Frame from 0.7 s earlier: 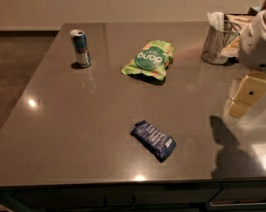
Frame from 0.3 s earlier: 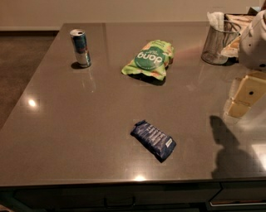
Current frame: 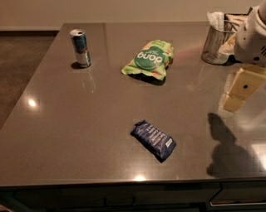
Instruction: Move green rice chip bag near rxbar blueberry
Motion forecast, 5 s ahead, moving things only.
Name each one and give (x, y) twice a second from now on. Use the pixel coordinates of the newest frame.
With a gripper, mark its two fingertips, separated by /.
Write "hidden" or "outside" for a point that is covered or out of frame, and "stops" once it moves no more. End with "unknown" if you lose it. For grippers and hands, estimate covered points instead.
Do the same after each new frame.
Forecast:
robot gripper: (224, 114)/(219, 51) (205, 95)/(212, 45) (183, 81)/(203, 41) (161, 70)/(194, 40) (148, 66)/(190, 48) (142, 67)/(185, 54) (138, 66)/(181, 57) (133, 66)/(177, 57) (135, 68)/(175, 59) (141, 69)/(172, 62) (149, 70)/(169, 66)

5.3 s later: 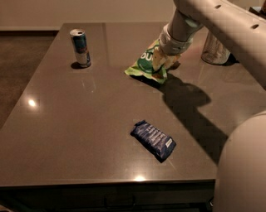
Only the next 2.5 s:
green rice chip bag: (152, 63) (153, 67) (153, 73) (154, 80) (156, 87) (158, 91)
robot gripper: (155, 70)/(165, 68) (158, 68)/(165, 66) (159, 70)/(165, 67) (160, 75)/(167, 72) (163, 82)/(170, 79) (165, 87)/(171, 83)

